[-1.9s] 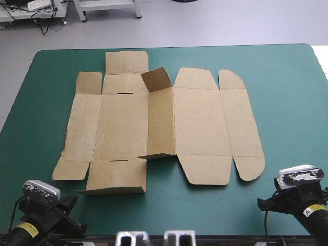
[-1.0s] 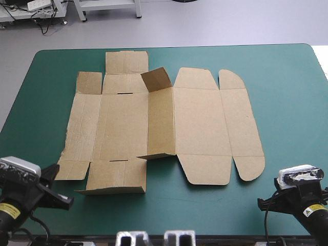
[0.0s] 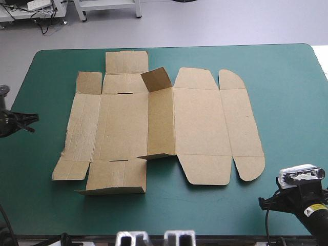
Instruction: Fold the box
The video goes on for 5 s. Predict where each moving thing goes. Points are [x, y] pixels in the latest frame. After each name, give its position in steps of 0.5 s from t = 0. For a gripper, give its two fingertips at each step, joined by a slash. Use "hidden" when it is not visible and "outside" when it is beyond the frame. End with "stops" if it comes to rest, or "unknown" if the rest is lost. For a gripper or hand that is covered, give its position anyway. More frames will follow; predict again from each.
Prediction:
brown cardboard box: [158, 125] [158, 125] [158, 125] [158, 124] [159, 124] [163, 121] [175, 120] [181, 136] [188, 151] [191, 157] [190, 157]
left gripper: [10, 117]/[14, 118] [29, 143]/[29, 146] [51, 144]/[44, 152] [82, 135]/[72, 145] [95, 134]/[79, 141] [93, 124]/[90, 126] [112, 92]/[109, 92] [130, 94]/[128, 92] [148, 95]/[148, 92] [157, 96]/[157, 91] [159, 95]/[159, 90]
right gripper: [276, 178]/[280, 177] [276, 178]/[280, 177] [276, 178]/[280, 177] [277, 178]/[280, 177] [277, 178]/[280, 177] [276, 178]/[280, 177] [276, 176]/[280, 175] [280, 165]/[284, 163] [285, 154]/[289, 152] [278, 130]/[282, 128] [263, 96]/[266, 94]

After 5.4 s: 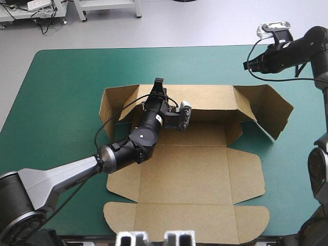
brown cardboard box: [190, 157] [191, 157] [187, 158] [184, 159] [183, 160] [183, 160] [183, 158] [183, 157] [183, 156] [186, 156] [184, 161]
left gripper: [160, 94]/[160, 89] [160, 94]/[160, 88] [159, 94]/[159, 88] [159, 94]/[159, 88] [159, 94]/[159, 88] [159, 94]/[159, 88] [157, 93]/[157, 88] [156, 94]/[156, 88] [160, 97]/[161, 88] [159, 90]/[165, 80] [111, 60]/[122, 44]
right gripper: [251, 67]/[253, 65] [249, 79]/[251, 77] [252, 99]/[254, 97] [247, 117]/[248, 113] [236, 127]/[237, 122] [230, 132]/[236, 123] [223, 121]/[232, 115] [221, 115]/[230, 110] [222, 113]/[231, 109] [223, 112]/[231, 108] [217, 114]/[226, 110]

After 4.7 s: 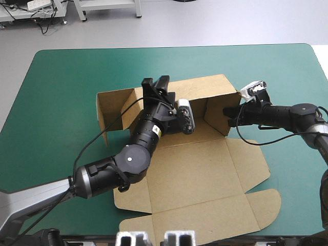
brown cardboard box: [187, 156] [182, 161] [185, 161] [194, 160] [191, 158] [191, 158] [191, 158] [191, 158] [205, 137] [212, 96] [201, 94]
left gripper: [156, 84]/[166, 76] [87, 57]/[98, 45] [46, 58]/[53, 58] [40, 68]/[50, 68] [46, 78]/[56, 78] [48, 92]/[58, 91] [49, 97]/[57, 97] [50, 98]/[58, 97] [55, 90]/[63, 90] [56, 80]/[58, 88] [85, 70]/[86, 77]
right gripper: [223, 111]/[232, 107] [216, 114]/[224, 110] [217, 110]/[225, 108] [221, 102]/[228, 101] [223, 87]/[231, 87] [226, 78]/[236, 78] [219, 92]/[229, 92] [218, 104]/[226, 101] [225, 74]/[233, 73] [266, 40]/[275, 42] [266, 34]/[276, 36]

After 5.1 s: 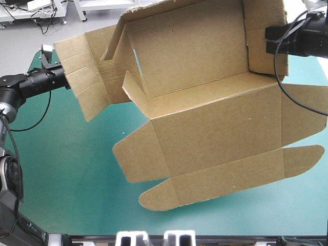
brown cardboard box: [197, 95] [187, 93] [194, 90] [202, 86] [207, 84] [201, 88] [179, 89] [166, 83] [172, 80] [180, 78] [182, 75]
left gripper: [94, 68]/[94, 73] [88, 59]/[89, 64] [105, 56]/[106, 62] [123, 54]/[124, 60] [132, 45]/[134, 51] [80, 18]/[84, 24] [50, 31]/[53, 37] [69, 53]/[71, 60] [88, 49]/[90, 56] [106, 42]/[108, 49] [107, 41]/[109, 47]
right gripper: [265, 33]/[275, 35] [255, 32]/[265, 33] [256, 31]/[265, 32] [257, 29]/[266, 31] [257, 29]/[266, 31] [258, 31]/[267, 33] [255, 25]/[265, 27] [252, 17]/[263, 20] [251, 15]/[262, 18] stops

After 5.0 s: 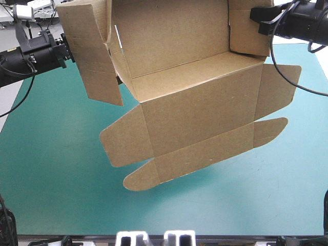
brown cardboard box: [181, 74] [197, 77] [202, 75] [204, 73] [201, 75] [190, 82] [174, 94] [182, 137] [181, 156] [181, 161] [181, 161]
left gripper: [106, 40]/[108, 47] [120, 41]/[121, 48] [129, 45]/[130, 52] [134, 48]/[135, 54] [133, 53]/[132, 58] [125, 58]/[120, 61] [118, 52]/[108, 56] [139, 91]/[123, 95] [138, 110]/[129, 111] [140, 117]/[129, 116] [134, 102]/[123, 103]
right gripper: [250, 14]/[261, 16] [251, 13]/[261, 16] [253, 13]/[263, 16] [255, 14]/[265, 16] [250, 16]/[260, 19] [234, 22]/[243, 24] [218, 36]/[226, 37] [216, 75]/[224, 74] [215, 105]/[221, 103] [213, 115]/[222, 112] [213, 107]/[224, 105]

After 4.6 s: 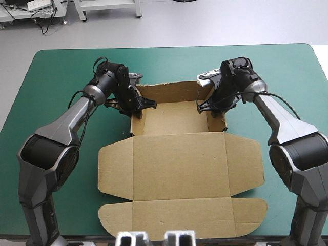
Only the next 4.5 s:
brown cardboard box: [181, 161] [181, 161] [181, 161] [182, 161] [193, 158] [243, 148] [269, 148] stops
left gripper: [140, 118]/[129, 117] [132, 97]/[120, 98] [124, 78]/[111, 80] [92, 119]/[92, 123] [65, 152]/[77, 158] [64, 153]/[76, 159] [63, 153]/[75, 159] [57, 156]/[63, 159] [72, 180]/[76, 183] [82, 187]/[85, 190]
right gripper: [213, 116]/[223, 113] [213, 104]/[224, 102] [213, 92]/[224, 91] [216, 101]/[224, 99] [228, 105]/[234, 103] [280, 96]/[286, 95] [318, 109]/[327, 108] [314, 98]/[327, 98] [286, 162]/[294, 161] [274, 184]/[279, 183]

